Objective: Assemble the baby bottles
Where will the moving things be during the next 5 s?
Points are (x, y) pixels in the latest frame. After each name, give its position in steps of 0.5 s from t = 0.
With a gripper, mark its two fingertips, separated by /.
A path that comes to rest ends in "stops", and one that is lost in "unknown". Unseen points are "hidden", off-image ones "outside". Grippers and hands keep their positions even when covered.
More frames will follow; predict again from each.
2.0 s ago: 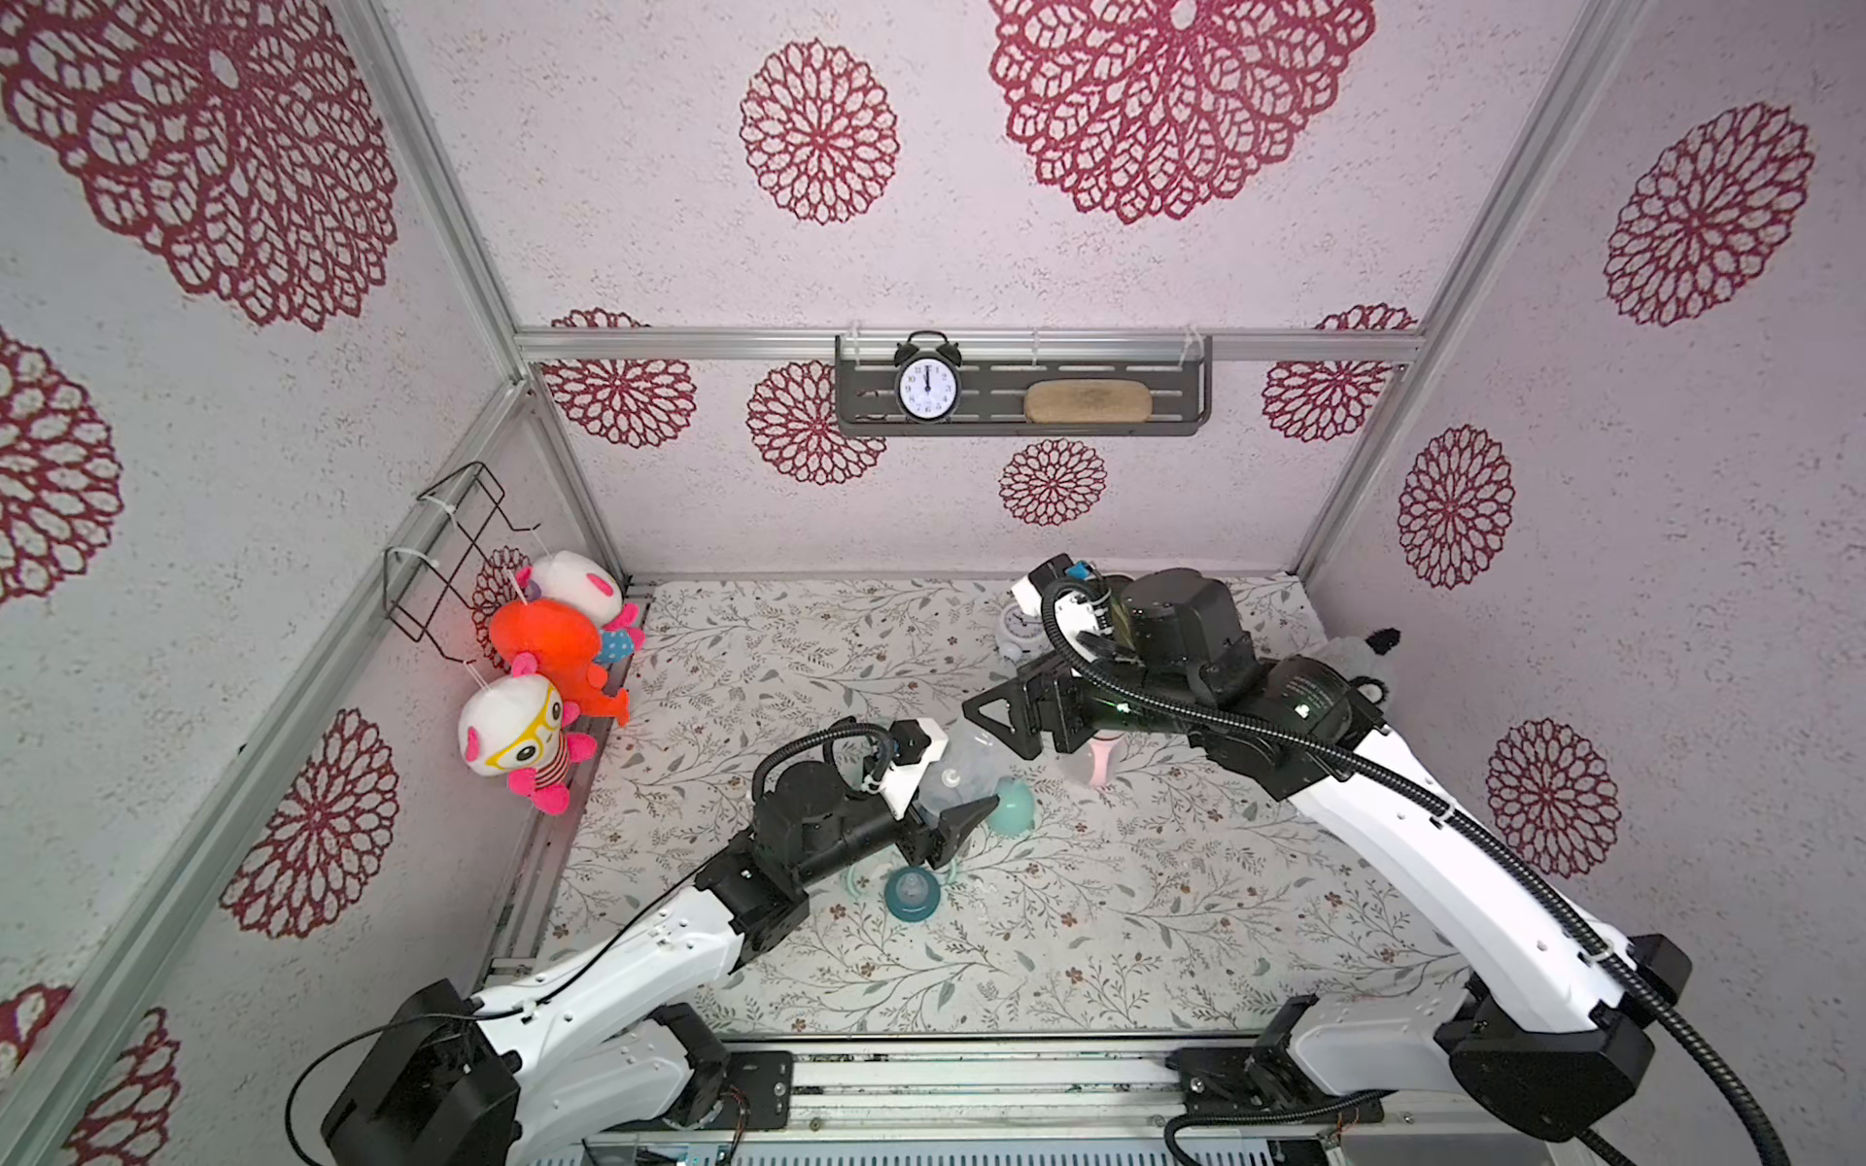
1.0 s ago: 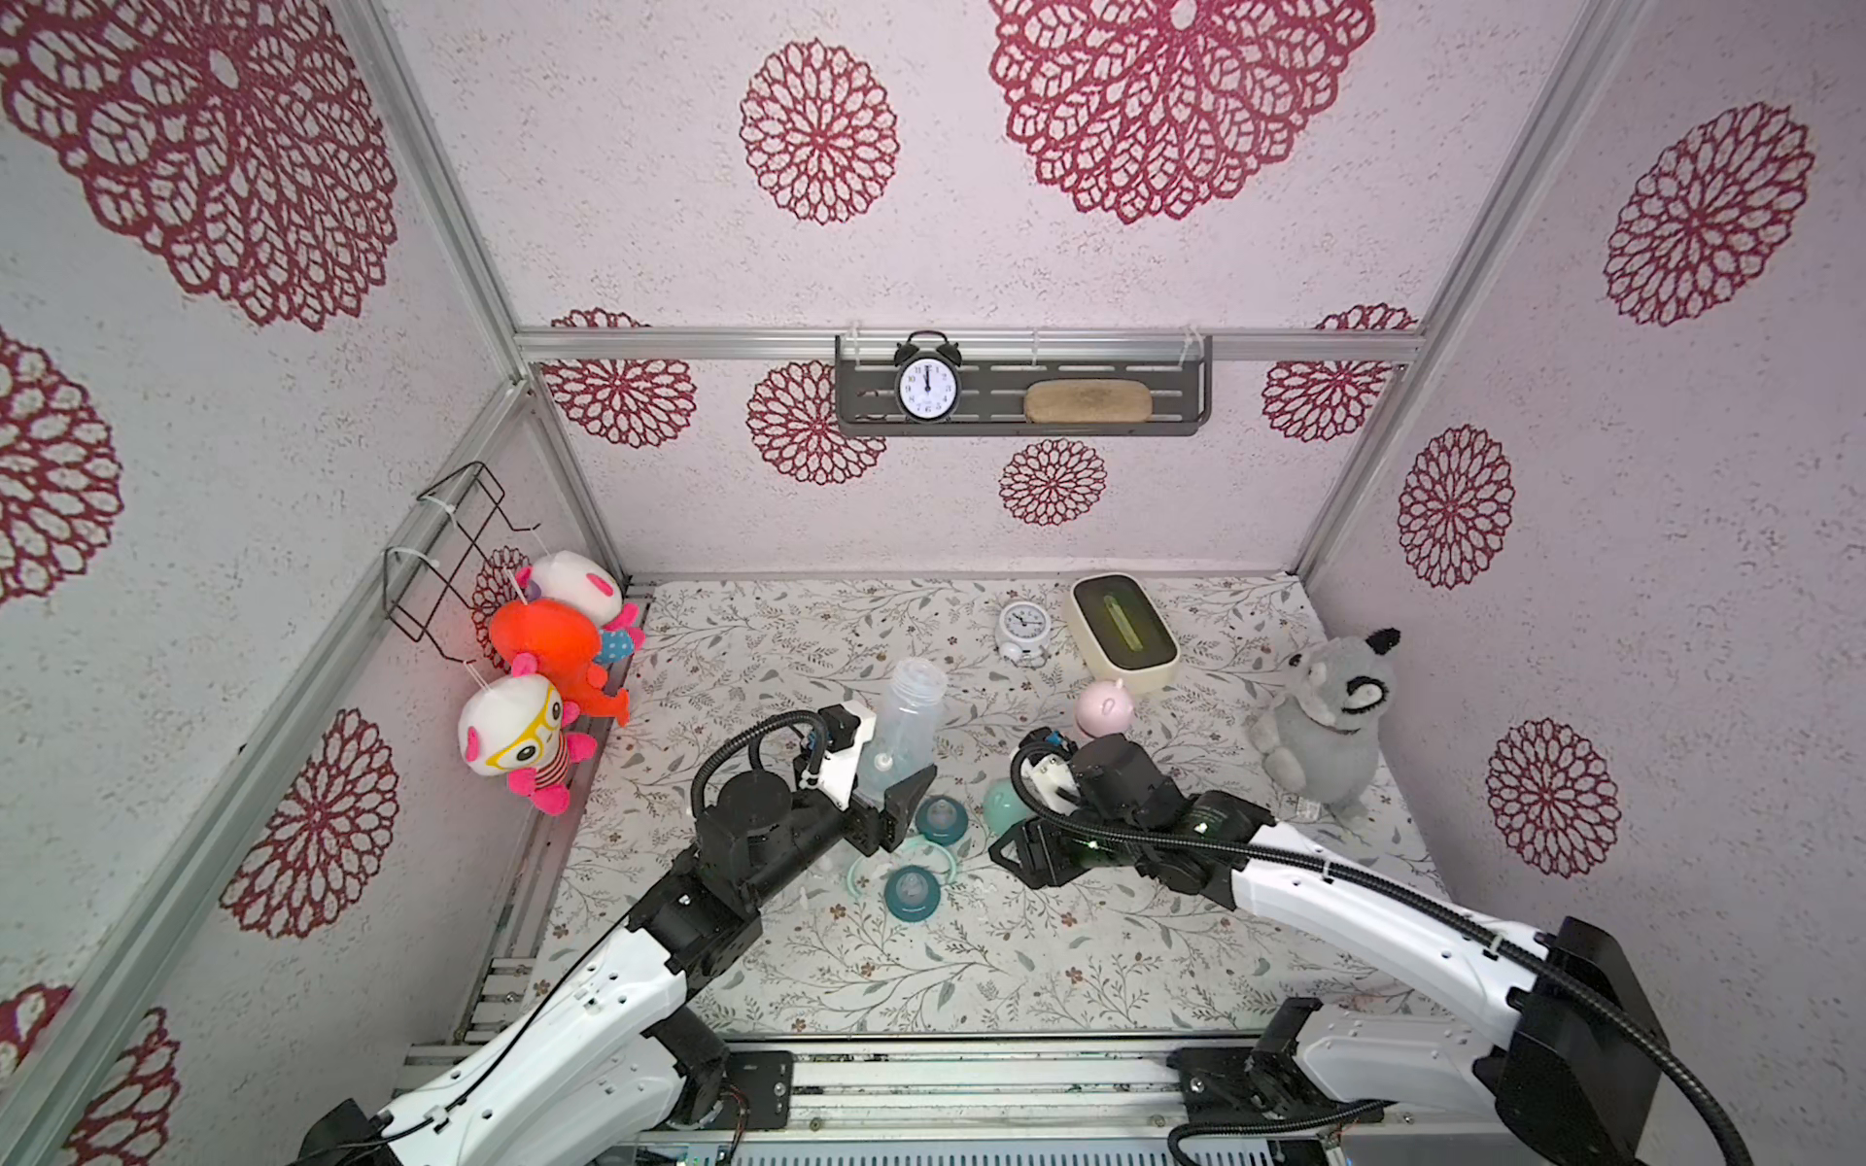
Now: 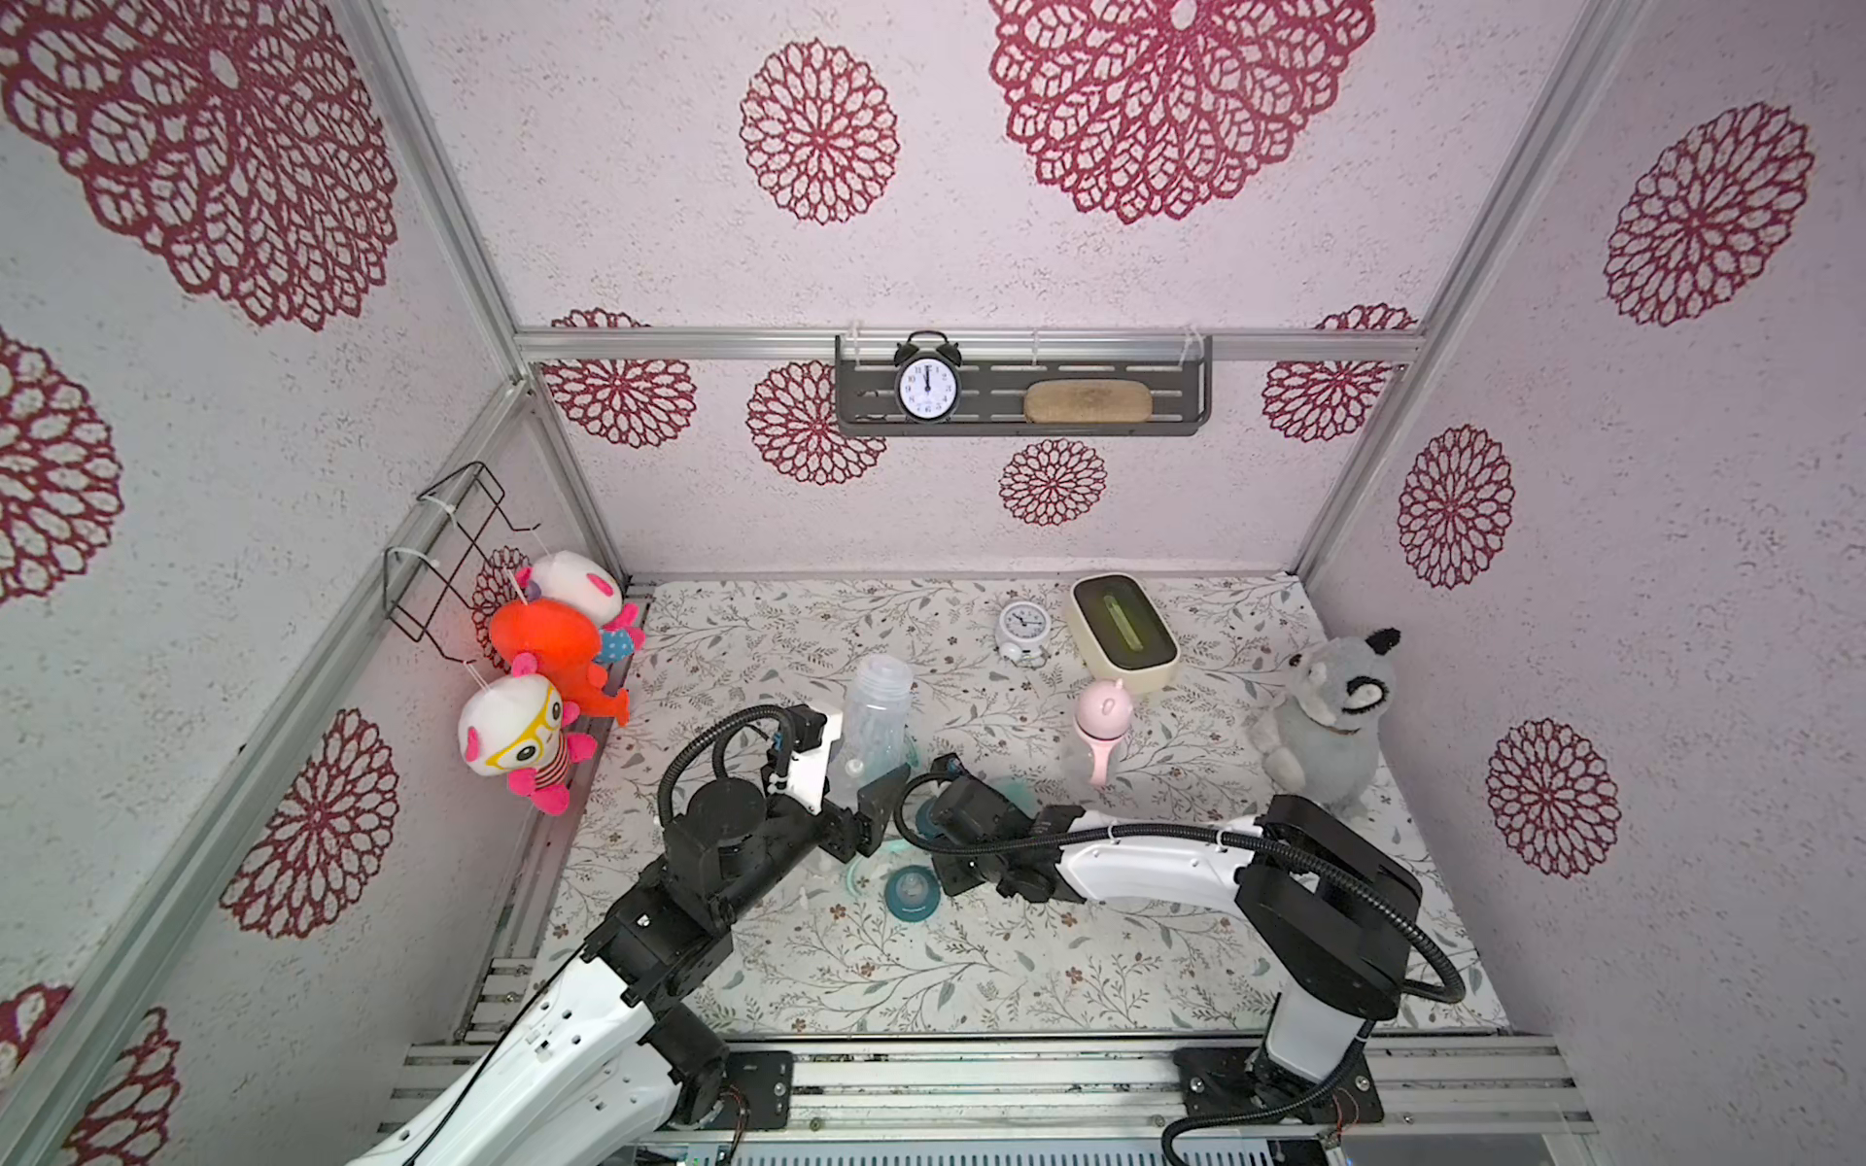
clear baby bottle body: (872, 729) (869, 732) (869, 732) (866, 726) (881, 727) (923, 731) (938, 727) (934, 718) (930, 708) (927, 708) (915, 703)
mint handle ring: (904, 863) (913, 851) (915, 840) (927, 825) (972, 725) (992, 625) (968, 622) (957, 642) (945, 662) (942, 662) (927, 668)
robot's left gripper: (844, 736)/(904, 768) (843, 738)/(903, 770) (842, 738)/(902, 770) (838, 733)/(900, 764) (858, 733)/(915, 769) (911, 734)/(959, 778) (932, 726)/(977, 770) (935, 714)/(980, 759) (929, 704)/(975, 747) (925, 702)/(972, 745) (915, 697)/(964, 740)
robot's right gripper: (933, 851)/(958, 841) (942, 855)/(960, 848) (945, 846)/(951, 843) (959, 838)/(965, 836) (1025, 729)/(1032, 728) (1061, 631)/(1069, 631) (1033, 633)/(1042, 632) (1017, 658)/(1025, 657) (1013, 668)/(1021, 666) (999, 672)/(1016, 669) (971, 683)/(1044, 661)

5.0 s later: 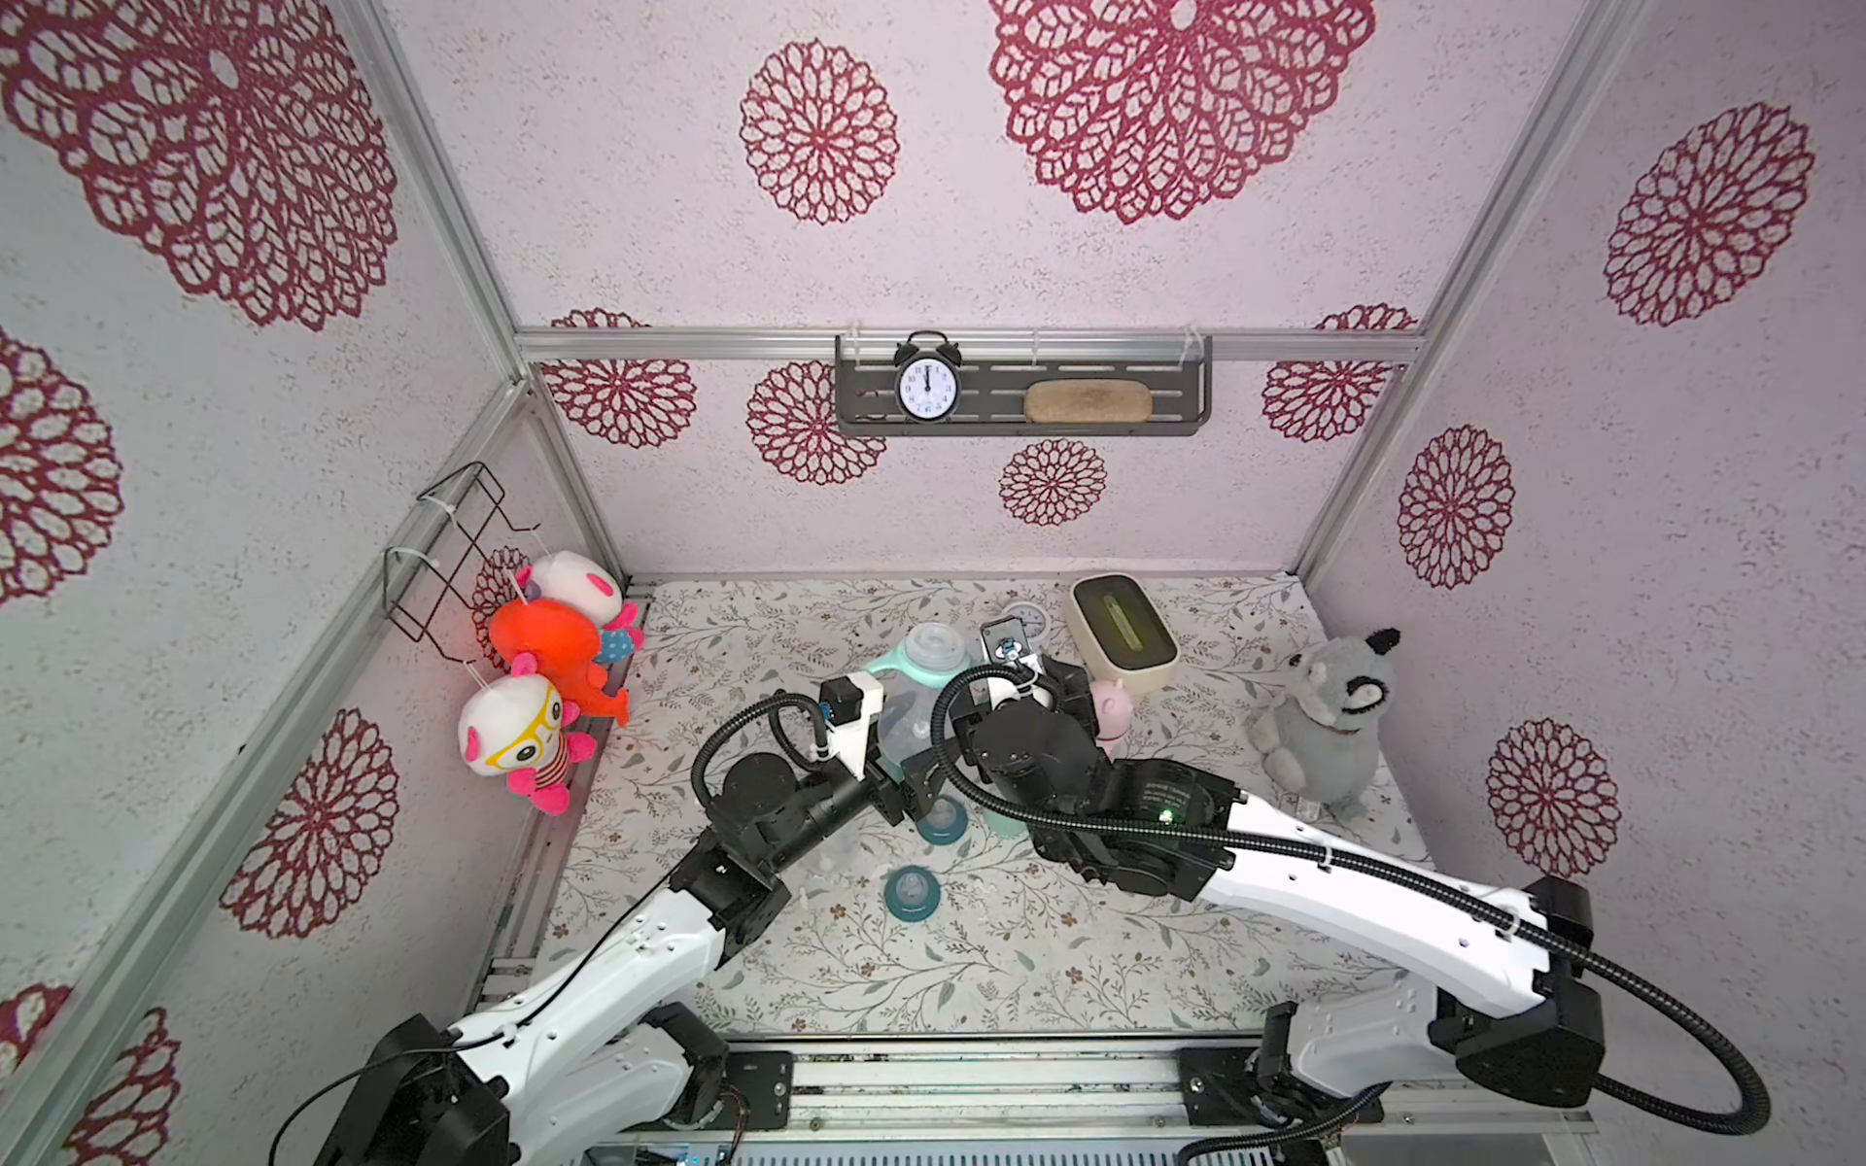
clear baby bottle body: (915, 703) (901, 703) (848, 708) (831, 723) (825, 735) (825, 735) (828, 735) (843, 740) (886, 755) (914, 777) (942, 799)
mint handle ring: (927, 668) (913, 673) (857, 676) (837, 693) (831, 703) (831, 703) (834, 703) (851, 708) (901, 729) (932, 752) (964, 775)
teal nipple collar: (913, 892) (913, 892) (913, 892) (913, 892) hidden hidden (910, 889) hidden (1006, 842) (1010, 806) (1013, 770)
robot's left gripper: (915, 697)/(964, 740) (891, 696)/(943, 736) (837, 707)/(895, 740) (812, 733)/(872, 762) (809, 742)/(870, 770) (810, 742)/(870, 771) (813, 743)/(872, 771) (831, 745)/(887, 777) (875, 759)/(922, 798) (922, 782)/(960, 830) (946, 798)/(982, 852)
robot's right gripper: (971, 683)/(1044, 661) (993, 745)/(1059, 710) (957, 874)/(1005, 826) (904, 909)/(944, 856) (886, 917)/(922, 866) (886, 911)/(923, 862) (890, 904)/(922, 865) (935, 902)/(970, 867) (988, 847)/(1028, 821) (1016, 756)/(1055, 733) (1002, 753)/(1033, 730)

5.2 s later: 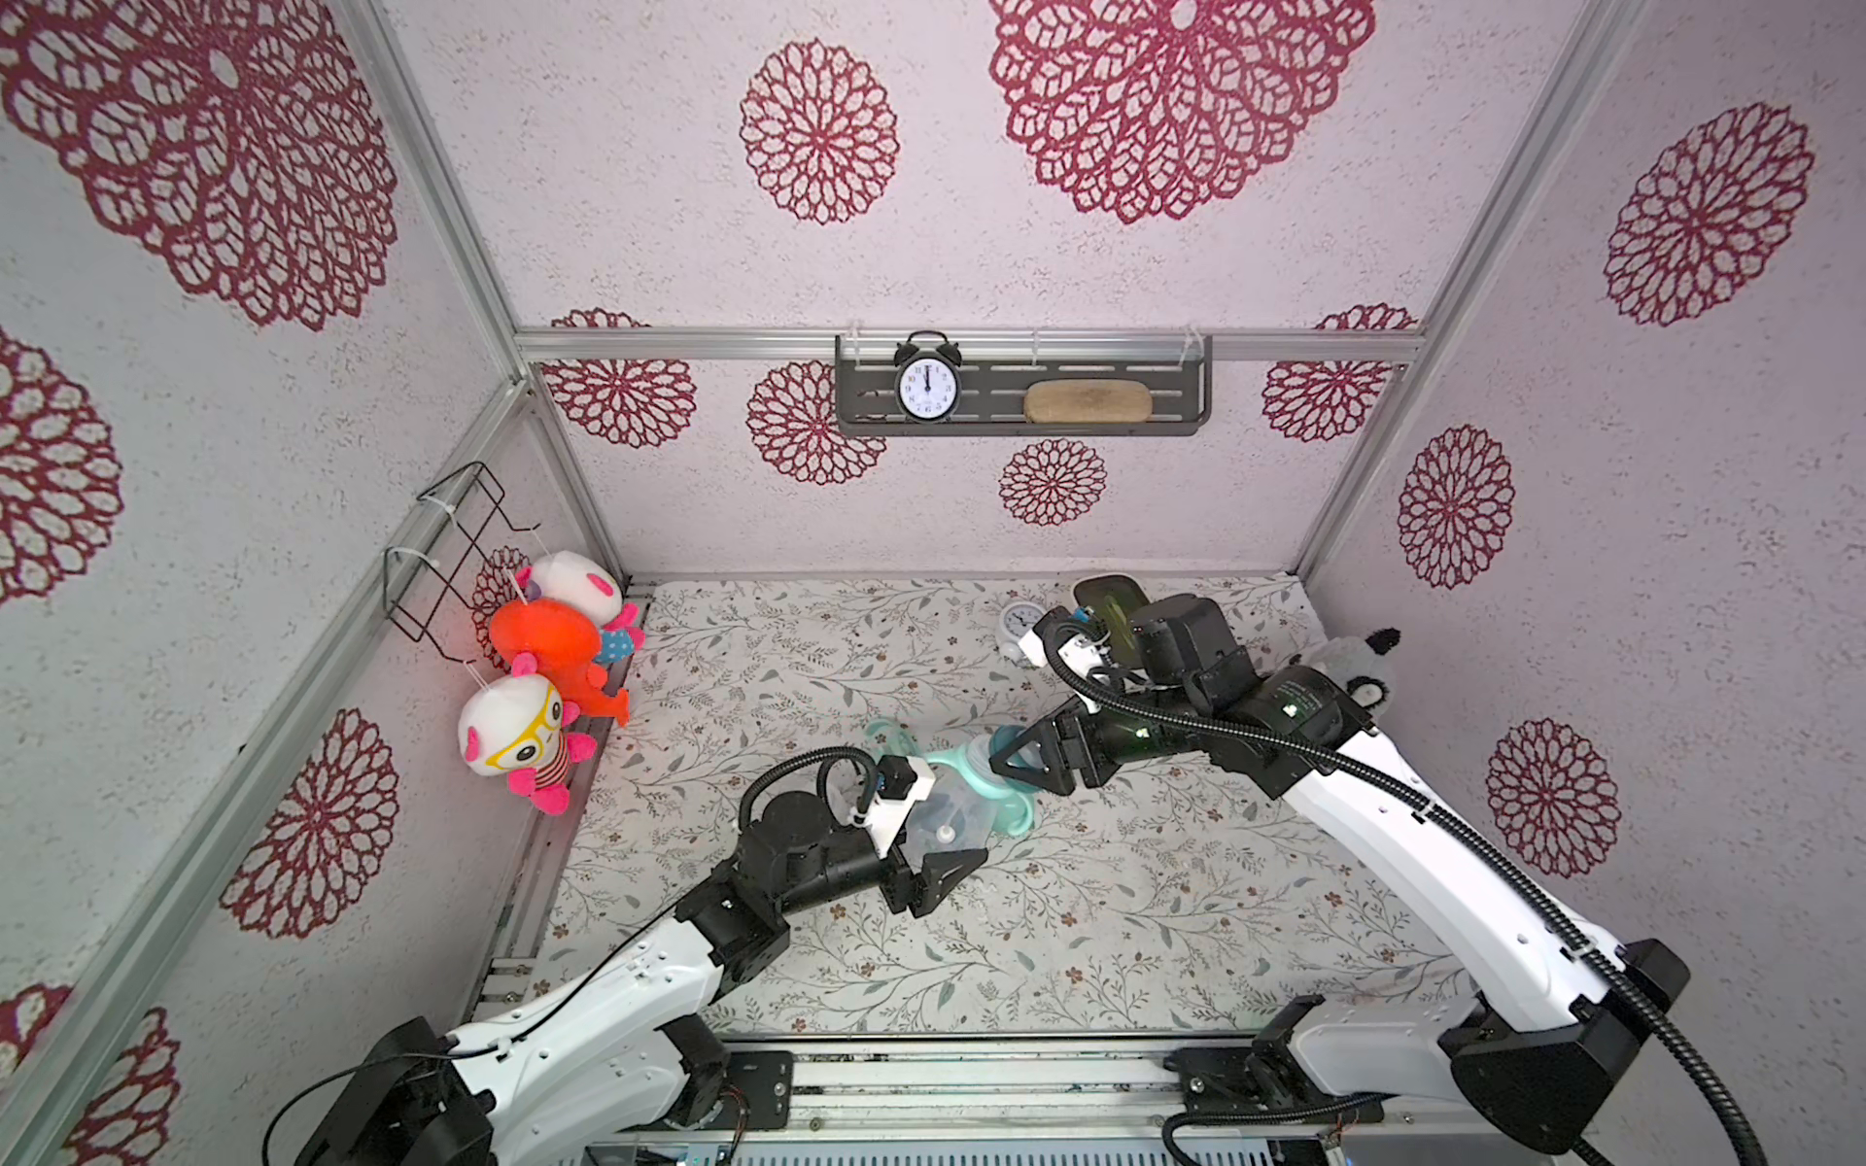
teal nipple collar: (1015, 755) (1006, 767) (1006, 772) (1008, 775) (1016, 773) (1020, 771) (1023, 770) (1022, 775) (1000, 777) (988, 781) (985, 781)
robot's right gripper: (997, 763)/(1025, 740) (990, 774)/(1017, 753) (986, 779)/(1013, 760) (982, 767)/(1020, 770) (984, 757)/(1035, 785) (987, 759)/(1047, 760) (1008, 774)/(1062, 757) (1005, 778)/(1055, 750) (1009, 814)/(1046, 772) (989, 808)/(1021, 764) (977, 807)/(1003, 768)

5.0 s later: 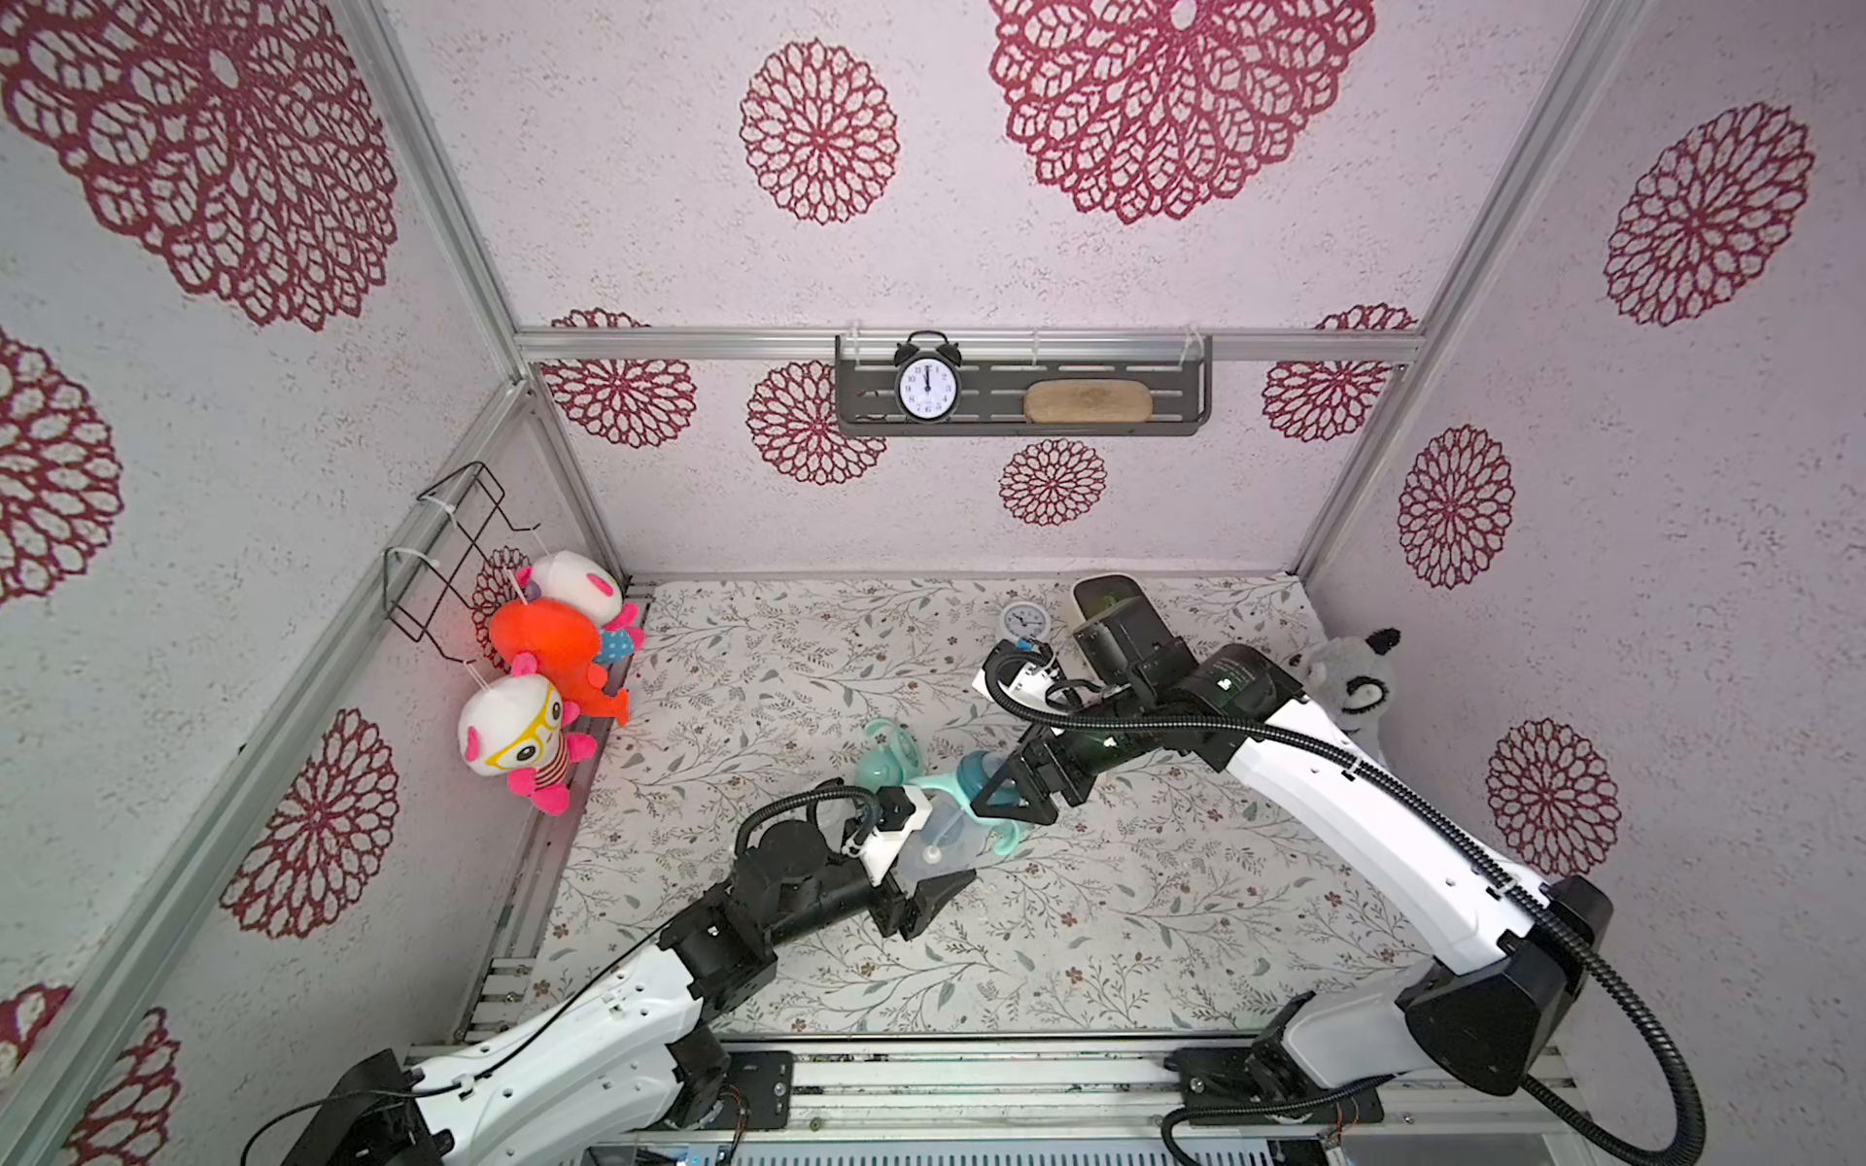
robot's right gripper: (977, 807)/(1003, 768) (974, 798)/(996, 764) (972, 800)/(992, 768) (958, 781)/(996, 770) (959, 760)/(1016, 779) (988, 765)/(1041, 731) (990, 814)/(1016, 763) (984, 815)/(1004, 773) (985, 813)/(1003, 776) (984, 809)/(1002, 775) (965, 779)/(999, 769)

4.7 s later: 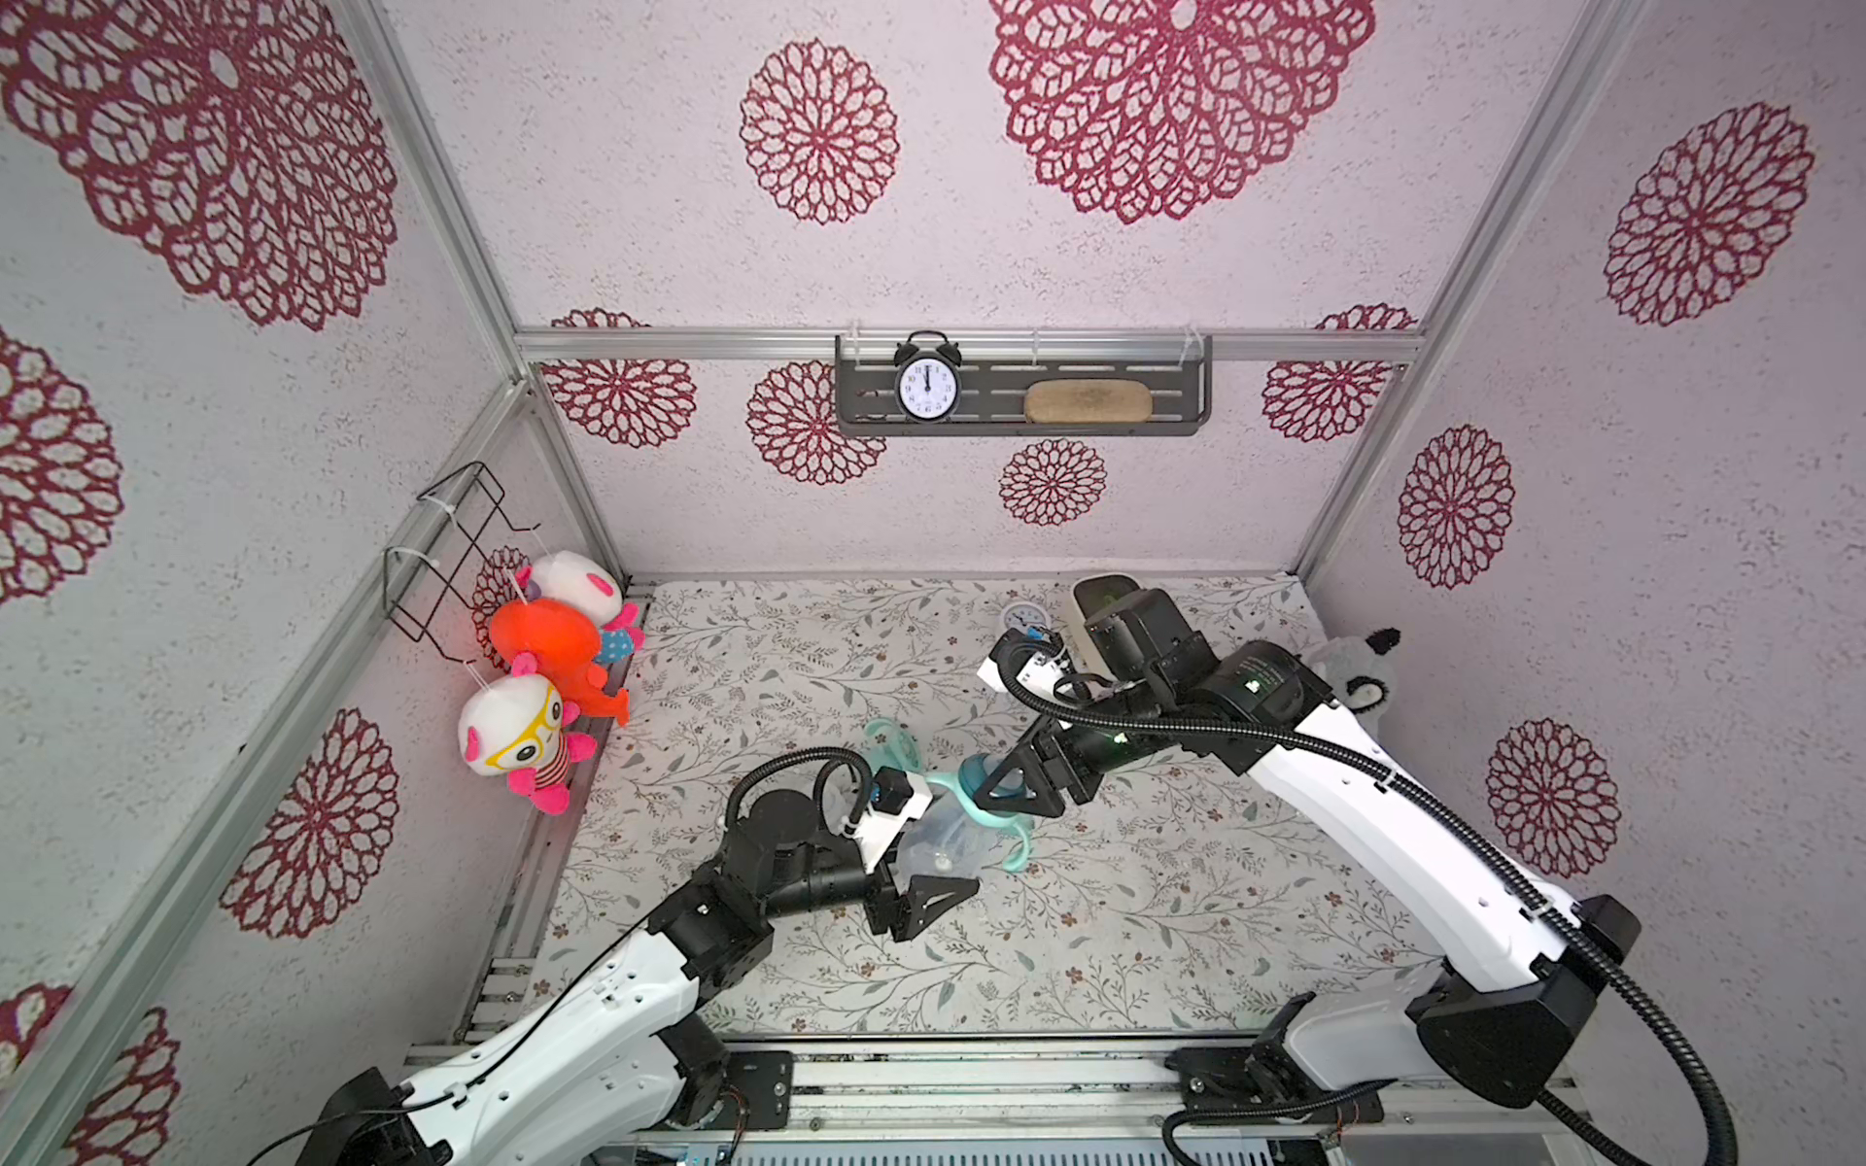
robot's left gripper: (946, 825)/(975, 884) (932, 810)/(974, 864) (933, 801)/(978, 852) (948, 819)/(977, 878) (958, 835)/(981, 895) (957, 837)/(980, 896) (955, 831)/(980, 888) (951, 812)/(992, 865) (929, 793)/(980, 839) (925, 791)/(967, 844) (952, 817)/(980, 876)
robot's right gripper: (979, 801)/(1000, 771) (964, 767)/(1005, 771) (961, 749)/(1022, 754) (993, 787)/(1032, 746) (988, 812)/(1012, 775) (987, 811)/(1010, 776) (985, 805)/(1006, 775) (974, 774)/(1012, 762) (986, 760)/(1018, 765) (991, 761)/(1042, 723) (981, 809)/(1013, 758)

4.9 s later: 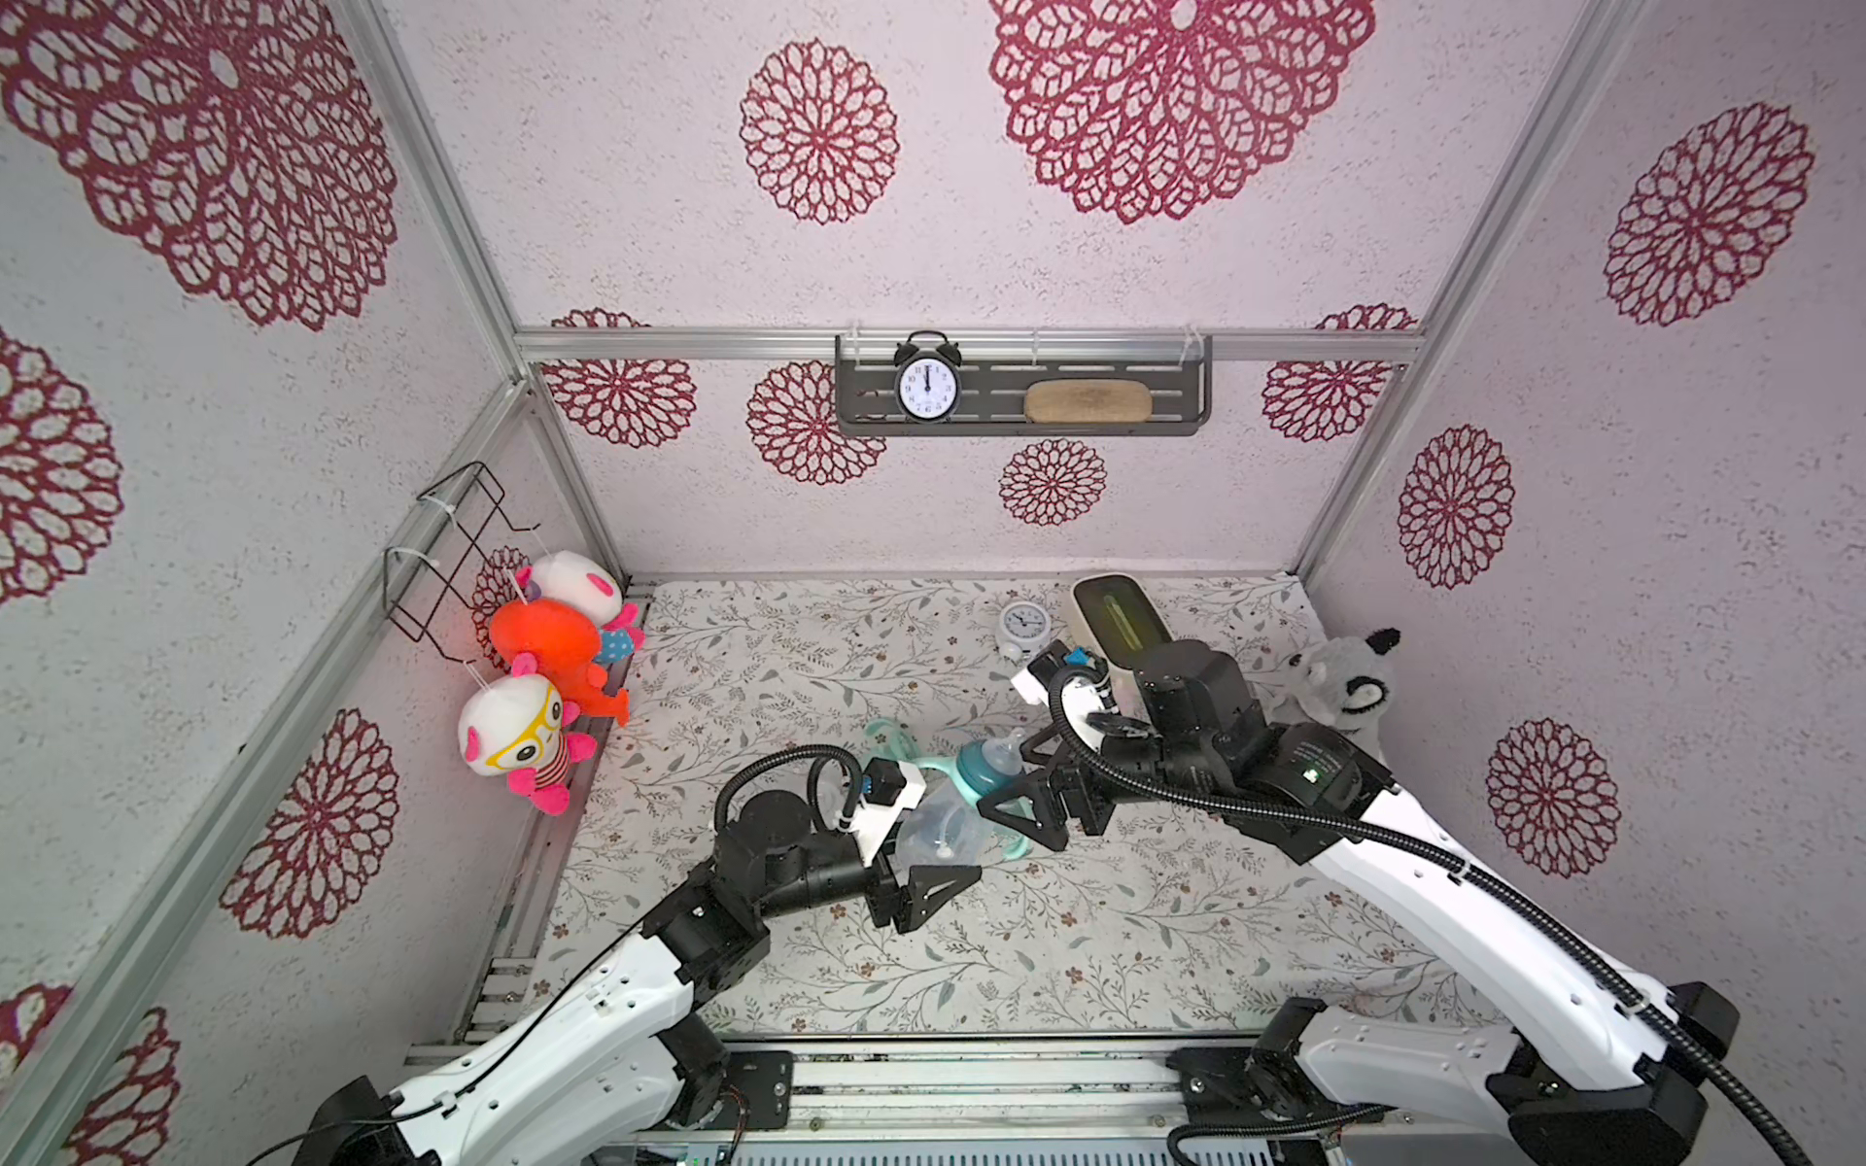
clear baby bottle body: (948, 816) (953, 822) (958, 809) (977, 778) hidden hidden hidden hidden hidden (985, 726) (985, 726)
mint handle ring: (974, 793) (980, 799) (983, 784) (997, 755) (992, 732) stops
teal nipple collar: (988, 767) (997, 772) (1002, 756) (1015, 726) hidden hidden hidden hidden hidden (985, 705) (985, 705)
robot's left gripper: (947, 813)/(977, 872) (961, 821)/(986, 880) (960, 818)/(985, 877) (915, 779)/(969, 829) (876, 772)/(942, 805) (861, 777)/(930, 809) stops
robot's right gripper: (984, 805)/(1019, 754) (971, 806)/(996, 755) (970, 799)/(989, 764) (984, 744)/(1022, 717) (977, 705)/(1023, 685) (966, 712)/(1009, 693) (968, 712)/(1010, 693) (964, 713)/(1007, 692) (948, 703)/(1004, 675) (959, 743)/(1020, 706) (987, 807)/(1045, 773)

